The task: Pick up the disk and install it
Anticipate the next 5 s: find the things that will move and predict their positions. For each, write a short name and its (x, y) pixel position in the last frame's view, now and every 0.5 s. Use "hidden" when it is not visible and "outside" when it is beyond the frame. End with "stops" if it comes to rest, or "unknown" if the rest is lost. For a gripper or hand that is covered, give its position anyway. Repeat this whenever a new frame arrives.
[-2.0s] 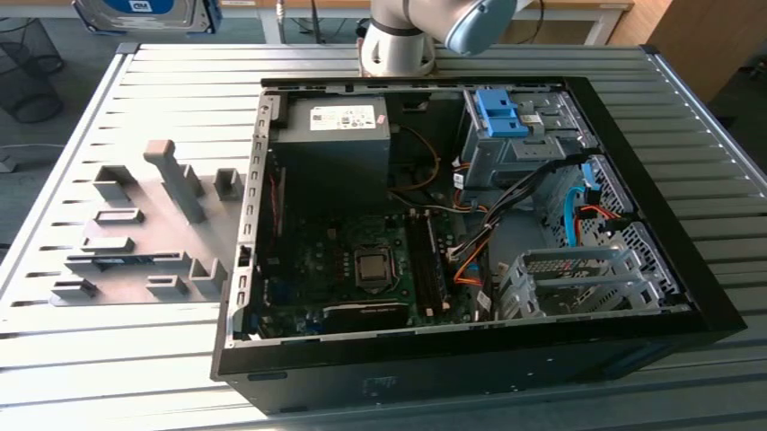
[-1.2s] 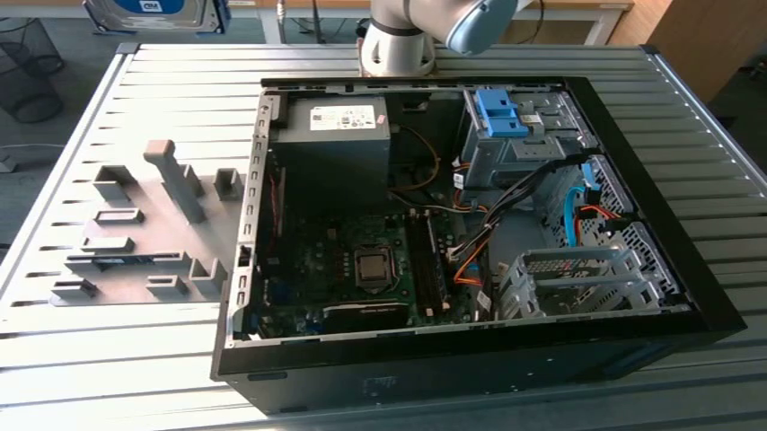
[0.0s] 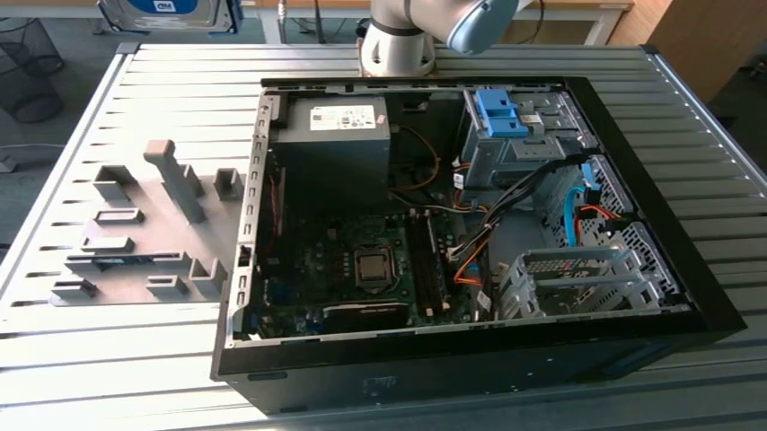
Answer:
hard disk in blue caddy: (169, 14) (175, 14) (180, 14) (185, 14) (191, 14) (196, 14) (201, 14) (206, 14) (211, 14) (215, 14) (220, 14)

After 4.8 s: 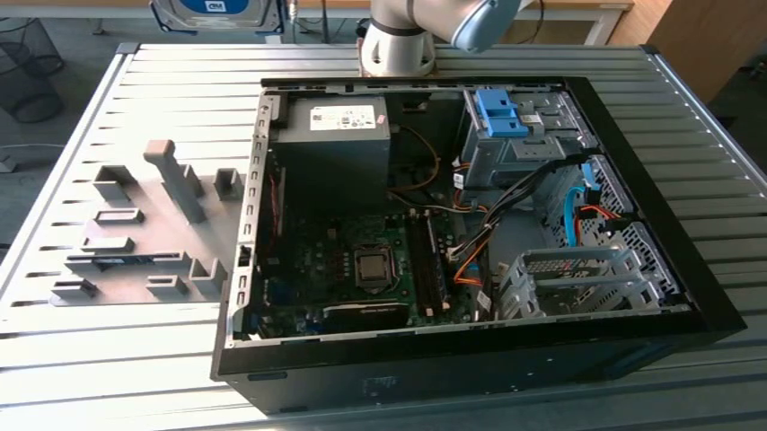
hard disk in blue caddy: (218, 14) (223, 14) (228, 14) (234, 14) (239, 14) (244, 14) (250, 14) (256, 14) (262, 14) (268, 14) (274, 14)

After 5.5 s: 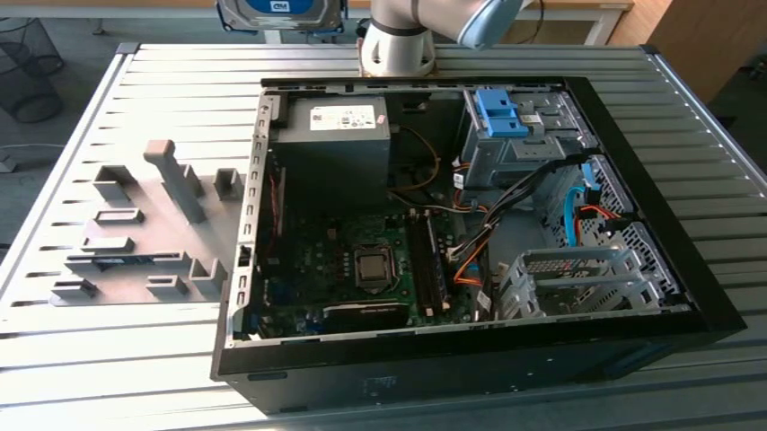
hard disk in blue caddy: (280, 14) (289, 15) (294, 17) (295, 19) (302, 21) (311, 22) (320, 22) (333, 23) (349, 23) (358, 23) (367, 23)

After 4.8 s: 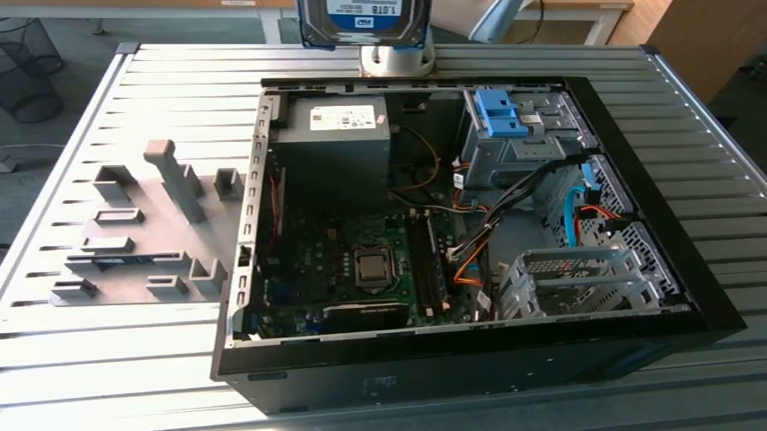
hard disk in blue caddy: (363, 23) (372, 23) (380, 23) (389, 23) (397, 23) (405, 23) (415, 23) (421, 24) stops

